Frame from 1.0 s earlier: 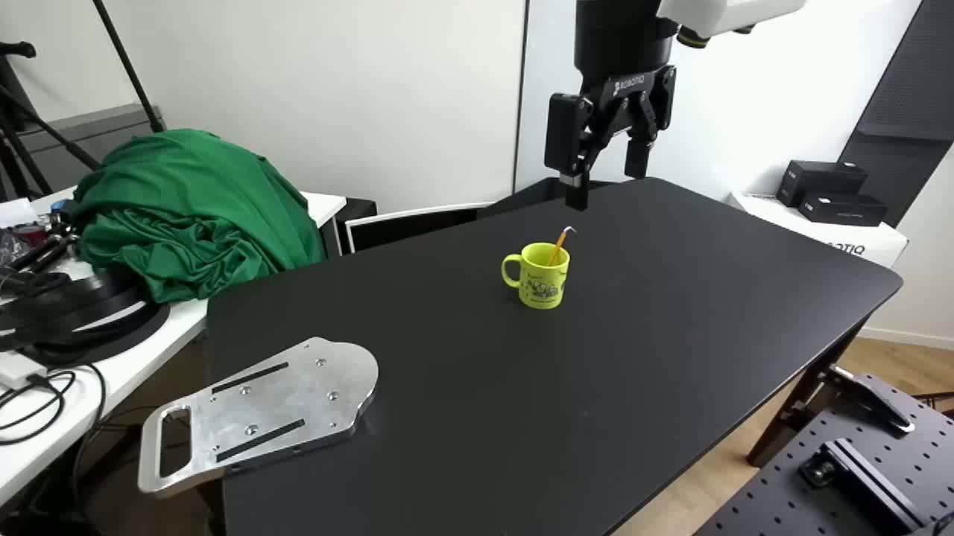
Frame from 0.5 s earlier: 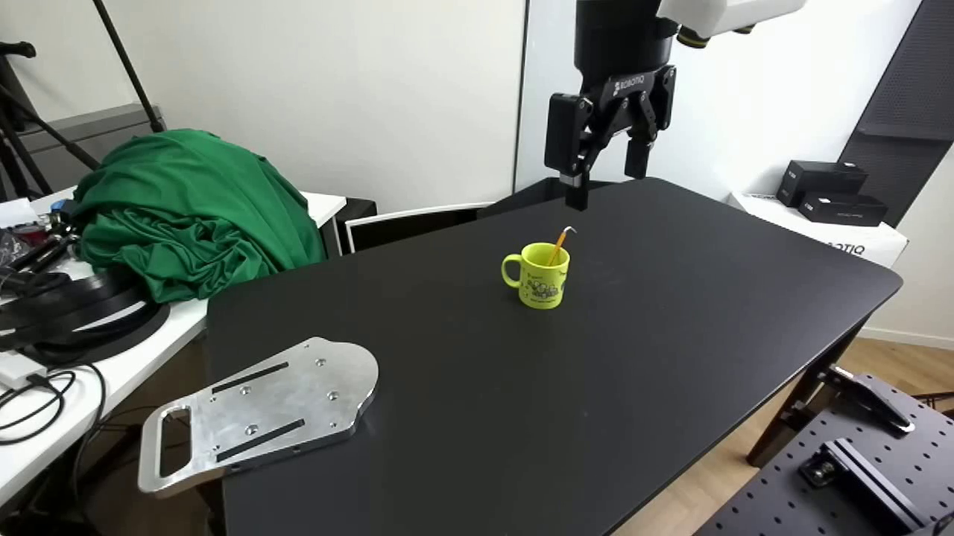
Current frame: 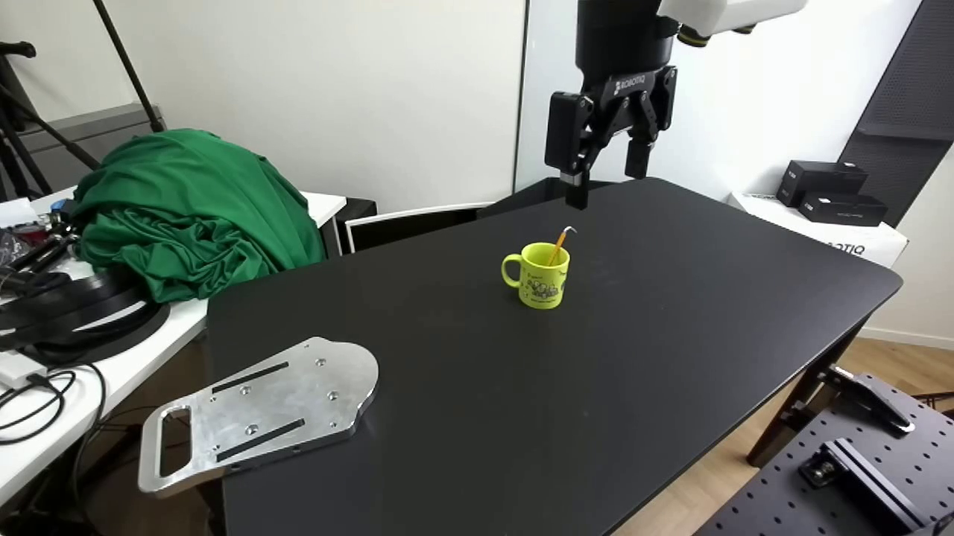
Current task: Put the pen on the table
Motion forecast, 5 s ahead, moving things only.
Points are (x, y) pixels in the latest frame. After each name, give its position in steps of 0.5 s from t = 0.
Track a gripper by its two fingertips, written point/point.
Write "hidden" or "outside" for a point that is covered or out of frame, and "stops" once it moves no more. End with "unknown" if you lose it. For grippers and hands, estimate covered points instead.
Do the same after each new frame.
gripper: (630, 176)/(576, 203) (633, 166)/(580, 175) (630, 159)/(581, 160) (596, 148)/(551, 144) (575, 184)/(534, 181) (587, 219)/(542, 216) (600, 224)/(553, 217) (608, 235)/(565, 225) (592, 236)/(558, 224) (572, 240)/(556, 232) (562, 244)/(559, 243)

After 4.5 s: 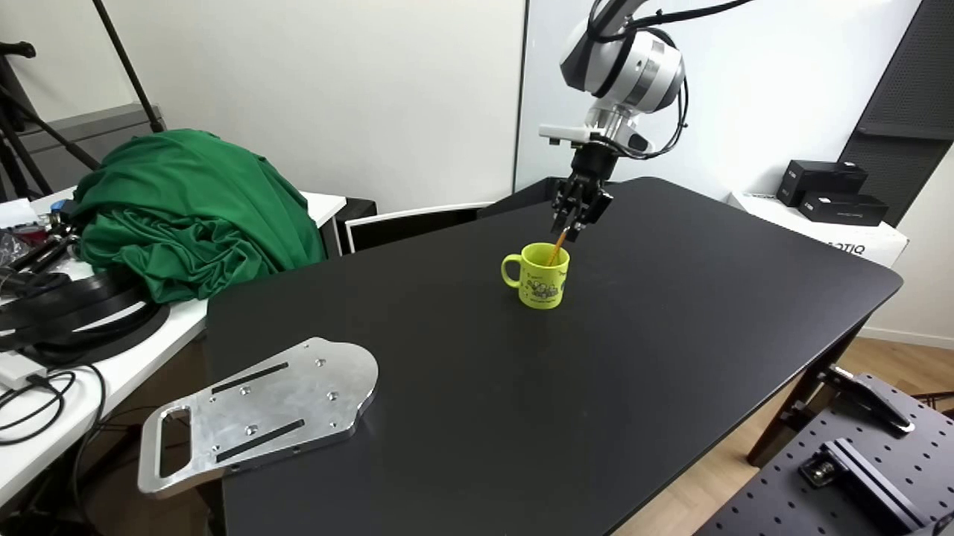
orange pen-like tool with bent metal tip: (553, 261) (543, 243) (542, 225) (590, 206) (637, 193) (680, 198) (701, 207) (689, 224) (678, 240) (679, 256) (679, 273)
gripper: (571, 241)/(557, 233) (561, 244)/(559, 242) (553, 202)/(550, 201) (581, 154)/(577, 153) (650, 164)/(645, 165) (686, 176)/(681, 176) (690, 183)/(685, 184) (677, 201)/(673, 202) (670, 217)/(666, 217) (666, 223)/(665, 223) (661, 215)/(644, 215)

